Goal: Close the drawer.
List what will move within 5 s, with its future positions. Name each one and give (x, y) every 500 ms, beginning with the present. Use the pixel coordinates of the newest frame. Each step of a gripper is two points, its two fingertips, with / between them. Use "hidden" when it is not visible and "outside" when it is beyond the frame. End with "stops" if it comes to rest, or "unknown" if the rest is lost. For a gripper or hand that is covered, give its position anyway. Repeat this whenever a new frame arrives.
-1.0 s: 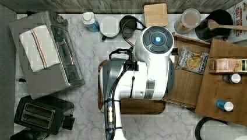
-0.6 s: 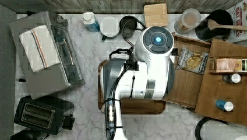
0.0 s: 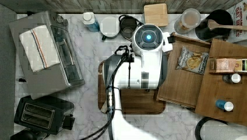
wooden drawer with black handle: (186, 72) (186, 72) (186, 72) (186, 72) (187, 72) (195, 75) (206, 77) (217, 79) (223, 81) stops
small bag of potato chips: (192, 61) (192, 61) (192, 61) (192, 61) (192, 61) (200, 63) (204, 64) hidden hidden hidden hidden
gripper: (145, 56)/(142, 54) (142, 58)/(139, 57) (136, 62)/(134, 61) (136, 58)/(133, 57) (148, 61)/(146, 60) (162, 63)/(159, 62) (172, 64)/(169, 64) (188, 67)/(185, 67) (191, 68)/(188, 68) stops

